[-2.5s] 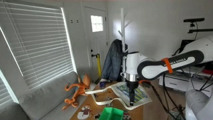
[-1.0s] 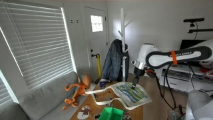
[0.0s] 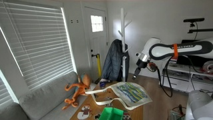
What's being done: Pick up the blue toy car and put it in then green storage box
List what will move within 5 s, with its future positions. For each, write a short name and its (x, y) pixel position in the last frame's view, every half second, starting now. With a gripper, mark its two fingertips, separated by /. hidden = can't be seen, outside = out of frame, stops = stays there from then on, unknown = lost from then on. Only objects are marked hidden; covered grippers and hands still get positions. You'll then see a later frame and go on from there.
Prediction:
gripper: (135, 76)/(133, 79) (134, 73)/(134, 75) (126, 68)/(125, 73) (125, 68)/(125, 72) (120, 68)/(120, 73) (111, 73)/(113, 77) (106, 75)/(110, 79) (105, 79)/(108, 83) (101, 81)/(104, 85) (100, 83)/(104, 87) (102, 84)/(104, 86)

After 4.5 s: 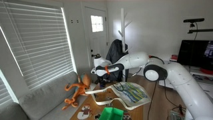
blue toy car: (103, 85) (103, 85) (103, 86) (103, 88) (103, 91) (111, 92) (114, 92) (113, 95) (111, 100) (109, 106) (112, 115)
gripper: (100, 83)/(103, 87) (102, 84)/(104, 86) (101, 84)/(103, 85) (96, 83)/(98, 85) (102, 90)/(104, 92) (110, 92)/(111, 95) (115, 91)/(116, 94) (112, 89)/(114, 92) (107, 98)/(110, 101) (105, 103)/(109, 106) (110, 112)/(114, 115)

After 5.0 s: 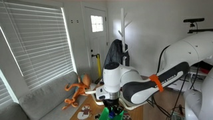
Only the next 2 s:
gripper: (110, 112)/(114, 115) (113, 113)/(118, 116) (111, 114)/(116, 117) (112, 117)/(117, 119) (108, 113)/(119, 119)

